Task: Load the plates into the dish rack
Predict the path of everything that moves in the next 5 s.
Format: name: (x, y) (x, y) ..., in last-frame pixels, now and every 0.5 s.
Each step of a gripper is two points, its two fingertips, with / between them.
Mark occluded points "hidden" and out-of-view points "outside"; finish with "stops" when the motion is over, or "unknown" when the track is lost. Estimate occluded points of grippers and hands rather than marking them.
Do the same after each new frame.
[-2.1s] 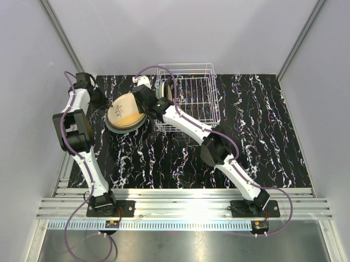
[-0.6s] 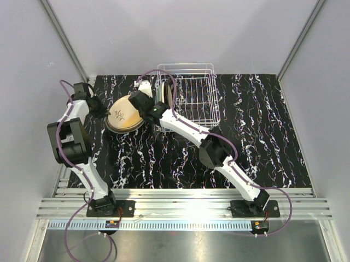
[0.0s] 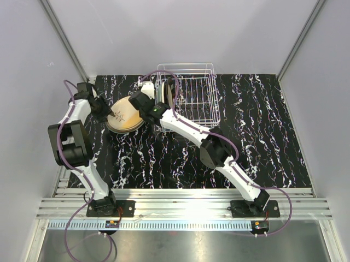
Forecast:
cream and yellow plate with twig motif: (125, 112) (125, 114) (124, 112) (123, 112) (123, 112) (121, 112) (116, 112) stops
cream and pink plate with twig motif: (125, 114) (125, 114) (124, 114) (124, 114) (124, 114) (121, 114) (117, 114) stops
robot's left gripper: (108, 120)/(114, 115) (105, 119)/(115, 113) (109, 117)/(115, 113) (108, 119)/(115, 113) (97, 116)/(107, 107) (97, 121)/(107, 111) (98, 120)/(105, 113) (99, 119)/(101, 117) (99, 118)/(99, 118) stops
robot's right gripper: (146, 111)/(146, 111) (145, 112)/(146, 112) (143, 118)/(143, 118) (134, 123)/(136, 122) (129, 113)/(132, 111) (140, 110)/(143, 109) (135, 113)/(138, 112) (136, 113)/(139, 112) (135, 117)/(139, 114) (127, 125)/(136, 116) (112, 133)/(119, 118)

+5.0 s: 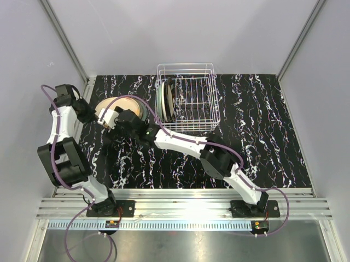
cream and yellow plate with twig motif: (118, 112) (117, 111) (117, 110) (116, 110) (116, 110) (121, 105) (135, 98) (169, 89) (193, 86) (182, 91) (177, 97)
robot's left gripper: (98, 117)/(98, 117) (98, 114)/(98, 114) (96, 110)/(99, 108) (89, 114)/(102, 101) (78, 111)/(91, 97) (78, 115)/(91, 101) (85, 118)/(98, 105) (87, 116)/(100, 104) stops
robot's right gripper: (112, 133)/(119, 118) (113, 131)/(118, 119) (114, 118)/(115, 117) (114, 119)/(115, 117) (114, 118)/(115, 116) (117, 110)/(118, 109) (139, 111)/(140, 110) (175, 95)/(177, 94) (193, 86)/(195, 86) (179, 88)/(181, 88) (176, 94)/(178, 94)

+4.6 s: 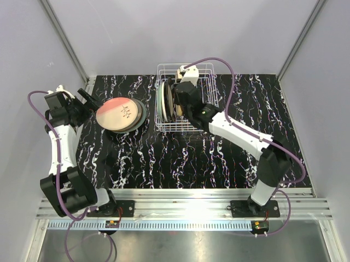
cream and yellow plate with twig motif: (179, 93) (177, 98) (176, 100) stops
robot's left gripper: (89, 115)/(101, 103) (89, 115)/(101, 103) (89, 115)/(101, 103) (90, 116)/(102, 103) (90, 116)/(102, 104) (89, 118)/(101, 105) (93, 125)/(103, 113) (97, 130)/(104, 119) (101, 126)/(104, 122) (102, 124)/(102, 124) (99, 124)/(99, 123)
robot's right gripper: (178, 89)/(179, 89) (176, 95)/(177, 95) (175, 98)/(176, 98) (174, 98)/(176, 98) (169, 90)/(173, 89) (174, 88)/(181, 88) (192, 96)/(199, 96) (210, 100)/(218, 101) (215, 101)/(222, 102) (215, 101)/(222, 102) (200, 106)/(210, 105)

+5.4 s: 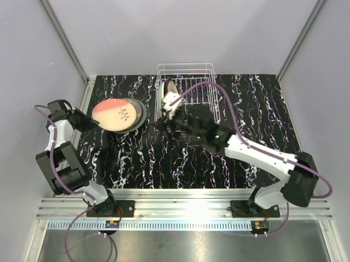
cream and pink plate with twig motif: (114, 115) (114, 116) (115, 112) (116, 109) (118, 107) (120, 111) (120, 116) (119, 114) (118, 111) (127, 103) (171, 92)
robot's left gripper: (98, 123)/(98, 122) (98, 122)/(98, 122) (97, 120)/(97, 120) (98, 117)/(98, 117) (99, 113)/(99, 113) (98, 113)/(100, 109) (97, 114)/(102, 101) (90, 114)/(95, 101) (89, 114)/(94, 101) (90, 116)/(95, 102) (96, 118)/(103, 105)
robot's right gripper: (152, 123)/(160, 110) (126, 135)/(130, 120) (120, 136)/(122, 120) (118, 128)/(121, 114) (122, 118)/(122, 113) (120, 117)/(120, 116) (121, 123)/(121, 121) (120, 120)/(120, 118) (120, 118)/(121, 115) (131, 113)/(133, 110) (170, 94)/(173, 92)

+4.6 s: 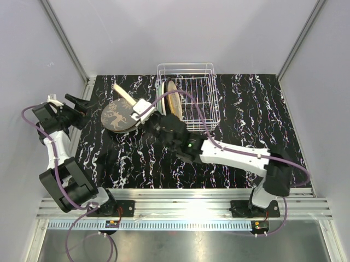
cream and pink plate with twig motif: (130, 100) (187, 90) (186, 94) (184, 97) (182, 99) (180, 100) stops
robot's left gripper: (91, 116)/(96, 102) (98, 119)/(106, 105) (104, 118)/(112, 106) (106, 117)/(114, 104) (107, 116)/(114, 103) (107, 116)/(114, 103) (107, 116)/(114, 103) (107, 116)/(115, 104) (103, 121)/(112, 108) (101, 129)/(109, 117) (101, 131)/(108, 120)
robot's right gripper: (137, 109)/(140, 106) (183, 91)/(186, 90) (191, 91)/(194, 91) (179, 92)/(181, 92) (178, 94)/(181, 94) (178, 98)/(180, 98) (176, 96)/(179, 96) (174, 92)/(179, 91) (180, 87)/(186, 87) (192, 96)/(198, 95) (210, 98)/(216, 98)

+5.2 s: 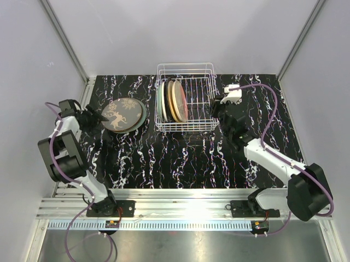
robot's left gripper: (100, 130)/(107, 120) (100, 132)/(107, 124) (102, 128)/(105, 124) (103, 126)/(104, 125) (106, 130)/(106, 129) stops
robot's right gripper: (211, 99)/(217, 99) (212, 100)/(218, 100) (213, 99)/(219, 99) (215, 98)/(220, 98) (215, 97)/(221, 97) (213, 98)/(219, 98) (170, 122)/(176, 114) (135, 147)/(137, 135) (127, 148)/(127, 137) (127, 145)/(127, 136) (124, 142)/(125, 130)

